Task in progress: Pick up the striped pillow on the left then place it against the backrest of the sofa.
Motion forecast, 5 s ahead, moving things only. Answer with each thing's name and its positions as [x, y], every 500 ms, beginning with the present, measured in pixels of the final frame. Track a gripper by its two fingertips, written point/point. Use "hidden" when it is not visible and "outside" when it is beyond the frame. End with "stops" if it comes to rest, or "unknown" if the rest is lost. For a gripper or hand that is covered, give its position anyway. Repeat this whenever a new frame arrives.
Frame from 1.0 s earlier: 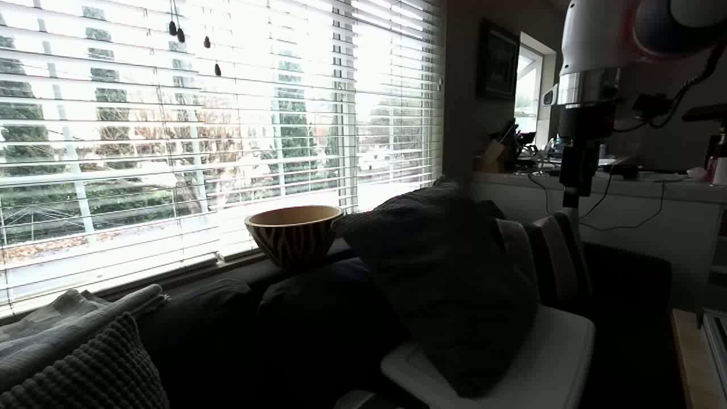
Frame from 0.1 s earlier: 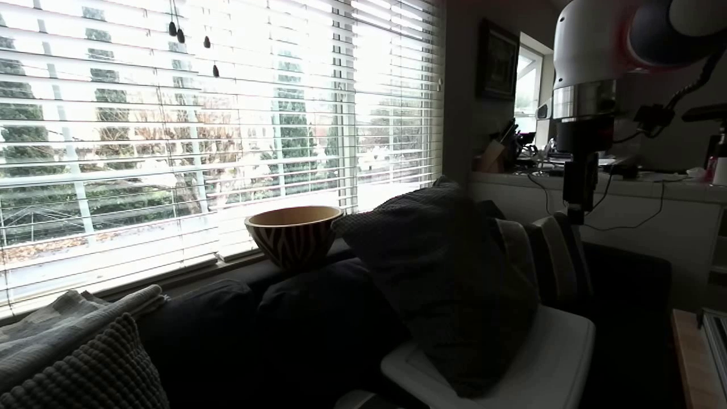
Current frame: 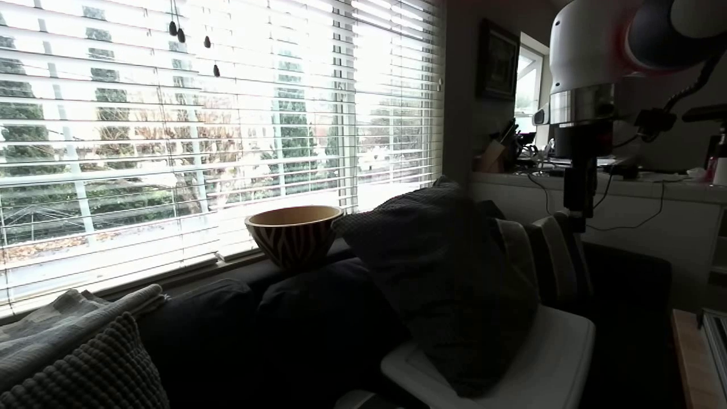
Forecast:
gripper: [583, 217]/[575, 231] [554, 285]/[565, 312] [485, 326]/[510, 360] [420, 343]/[450, 368] [393, 395]/outside [388, 397]/outside [388, 397]/outside [357, 402]/outside outside outside outside

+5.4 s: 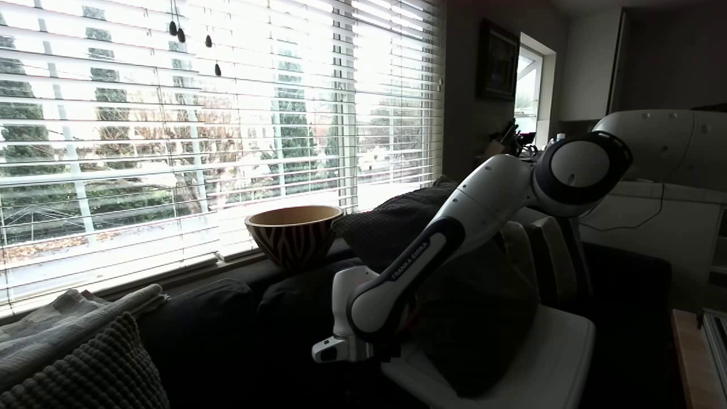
striped pillow: hidden hidden hidden hidden [335, 369] [305, 351] [302, 351] [310, 349] [316, 346] stops
gripper: outside outside [315, 400]/[317, 401] [299, 377]/[300, 378] [263, 315]/[264, 316] [246, 274]/[247, 274] [294, 314]/[295, 315] [308, 334]/[314, 338] [283, 299]/[305, 321] [332, 241]/[350, 268] [400, 233]/[410, 258]

